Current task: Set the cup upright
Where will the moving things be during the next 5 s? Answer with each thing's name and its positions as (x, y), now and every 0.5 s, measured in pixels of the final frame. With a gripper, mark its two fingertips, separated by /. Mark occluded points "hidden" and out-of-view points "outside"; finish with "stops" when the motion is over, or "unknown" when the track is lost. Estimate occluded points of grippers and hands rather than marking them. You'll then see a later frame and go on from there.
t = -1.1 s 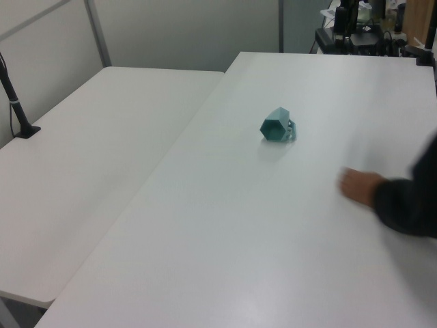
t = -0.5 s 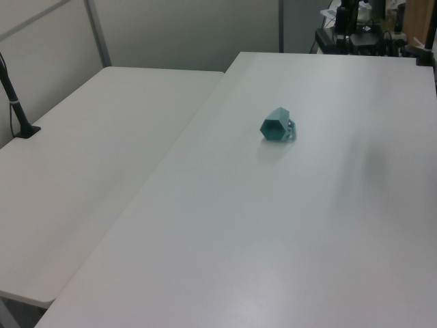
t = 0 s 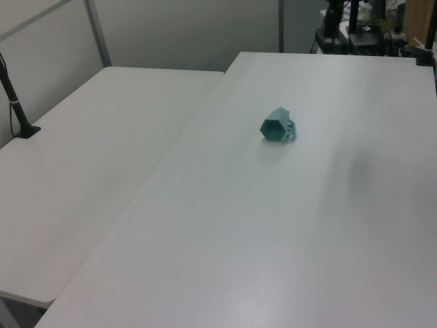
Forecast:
teal faceted cup: (277, 125) (277, 125) (277, 125) (277, 125) (277, 125) (277, 125) (277, 125) (277, 125) (277, 124) (276, 116) (281, 105)
gripper: (332, 37)/(326, 50) (304, 52)/(299, 68) (292, 75)/(281, 98) (280, 92)/(271, 120) (275, 107)/(271, 136) (278, 111)/(275, 139) (277, 106)/(274, 133) (278, 108)/(276, 126) (276, 112)/(276, 116) (274, 105)/(274, 108) (285, 93)/(283, 95)

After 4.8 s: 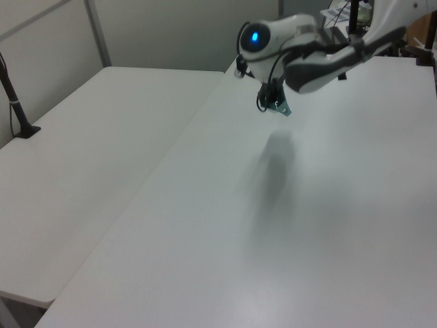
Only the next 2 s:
teal faceted cup: (275, 100) (295, 113) (308, 137) (309, 145) (308, 147)
gripper: (280, 89)/(278, 92) (300, 104)/(298, 106) (313, 132)/(312, 134) (315, 138)/(313, 140) (316, 133)/(307, 140)

